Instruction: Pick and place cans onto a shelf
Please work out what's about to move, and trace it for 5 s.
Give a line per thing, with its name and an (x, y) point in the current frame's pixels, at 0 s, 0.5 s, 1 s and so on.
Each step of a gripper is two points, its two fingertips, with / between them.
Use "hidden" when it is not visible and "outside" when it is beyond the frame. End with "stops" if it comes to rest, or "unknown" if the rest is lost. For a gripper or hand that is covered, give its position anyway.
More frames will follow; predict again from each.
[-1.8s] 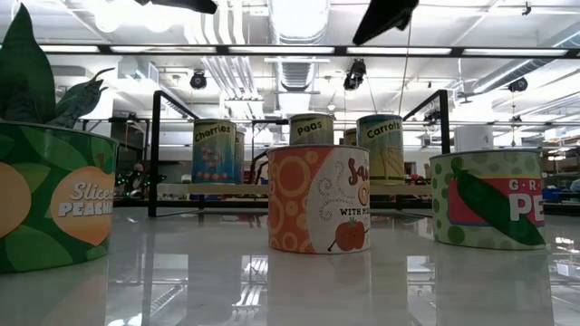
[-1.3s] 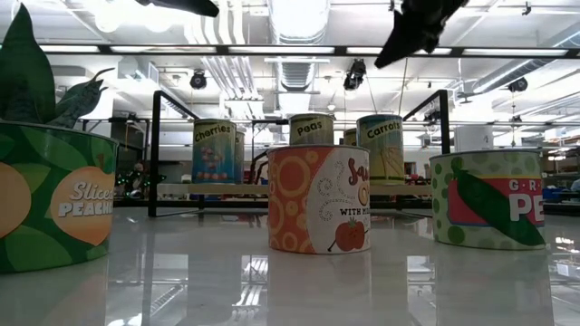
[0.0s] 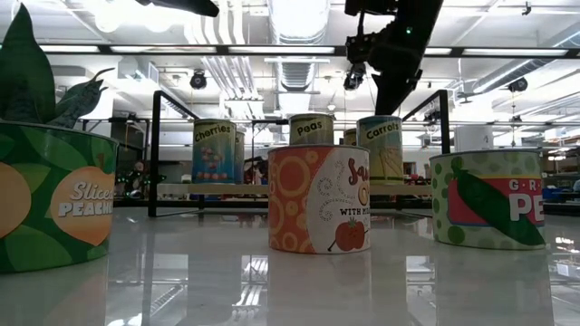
robot's left gripper: (217, 13)/(217, 13) (218, 12)/(218, 12) (218, 11)/(218, 11) (219, 10)/(219, 10) (220, 11)/(220, 11) (222, 16)/(222, 16) (223, 15)/(223, 15) outside outside (66, 113)/outside (96, 141)/(16, 136)
robot's right gripper: (376, 125)/(376, 125) (352, 92)/(352, 93) (308, 117)/(308, 117) (313, 113)/(313, 113) (304, 67)/(304, 67) (314, 21)/(314, 21) (335, 10)/(335, 10) (369, 35)/(368, 35) (380, 65)/(379, 66) (386, 62)/(386, 62) (392, 65)/(391, 65)

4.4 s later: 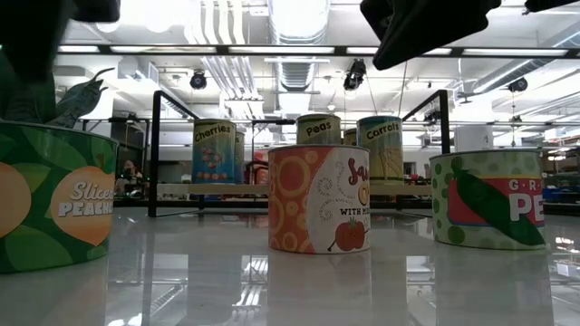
green sliced peaches can: (42, 197) (42, 197) (41, 195) (64, 156) (194, 32) (260, 45) (271, 85) (275, 113) (278, 141) (279, 157) (277, 164)
robot's left gripper: (42, 93)/outside (97, 127)/(19, 115) (93, 168)/(14, 176) (97, 130)/(27, 119) (223, 20)/outside (269, 42)/(267, 31) (278, 82)/(280, 77) (279, 124)/(280, 122) (279, 140)/(282, 138) (280, 150)/(282, 149) (273, 155)/(276, 157)
robot's right gripper: (384, 63)/(384, 63) (392, 64)/(391, 64) (392, 66)/(392, 66) (396, 62)/(396, 62) outside outside outside outside outside outside outside

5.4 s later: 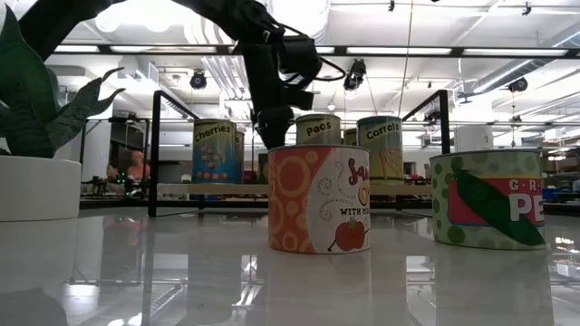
orange and white Saucy Os can: (319, 199) (319, 199) (319, 199) (319, 199) (319, 199) (319, 199) (318, 198) (317, 196) (315, 193) (297, 168) (276, 137)
robot's left gripper: (275, 156)/(279, 161) (273, 157)/(277, 162) (270, 156)/(274, 162) (275, 125)/(275, 125) (288, 77)/(282, 59) (317, 121)/(317, 106) (322, 152)/(325, 142) (326, 169)/(329, 163) (327, 183)/(327, 177) (283, 91)/(244, 87) (284, 113)/(259, 111)

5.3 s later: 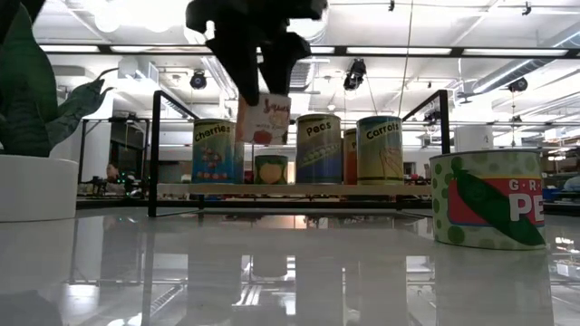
orange and white Saucy Os can: (263, 119) (250, 160) (259, 160) (264, 161) (267, 160) (266, 164) stops
robot's left gripper: (279, 108)/(255, 106) (264, 145)/(244, 148) (272, 144)/(255, 149) (275, 144)/(258, 149) (279, 143)/(262, 148) (280, 133)/(262, 138) (270, 128)/(260, 129) (266, 142)/(265, 142) (266, 154)/(266, 154) (269, 154)/(269, 154) (279, 134)/(279, 134)

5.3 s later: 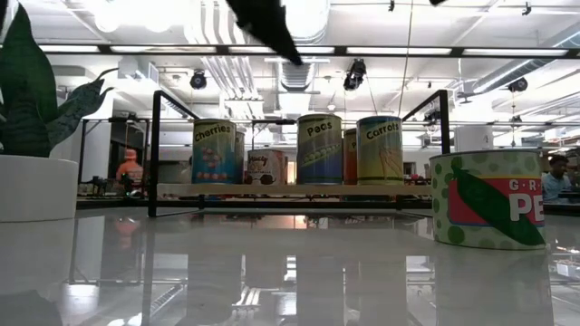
green dotted peas can: (488, 199) (488, 199) (488, 199) (488, 199) (486, 199) (457, 171) (388, 100) (288, 39) (253, 43) (248, 73) (249, 109)
robot's left gripper: (300, 65)/(300, 65) outside outside outside outside outside outside outside outside outside outside
robot's right gripper: outside (448, 29)/(447, 30) (566, 99)/(565, 100) outside/(575, 140) (563, 195)/(500, 192) (517, 191)/(468, 191) (430, 107)/(406, 126) (291, 26)/(295, 48) (259, 14)/(266, 37) (237, 87)/(241, 96) (249, 127)/(256, 131)

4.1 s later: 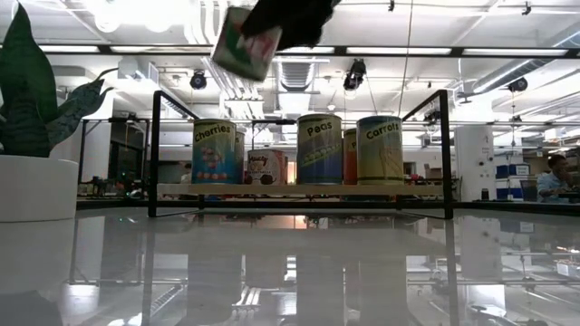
green dotted peas can: (246, 44) (248, 80) (250, 116) (252, 151) (253, 164) (253, 164) (253, 164) (258, 164) stops
robot's right gripper: (251, 31)/(257, 50) (240, 96)/(246, 104) (250, 130)/(256, 133) (253, 145)/(260, 144) (255, 134)/(261, 134) (246, 128)/(249, 127) (248, 136)/(248, 136) (259, 151)/(260, 151) (263, 150)/(263, 150) (262, 132)/(262, 132) (298, 56)/(298, 57)

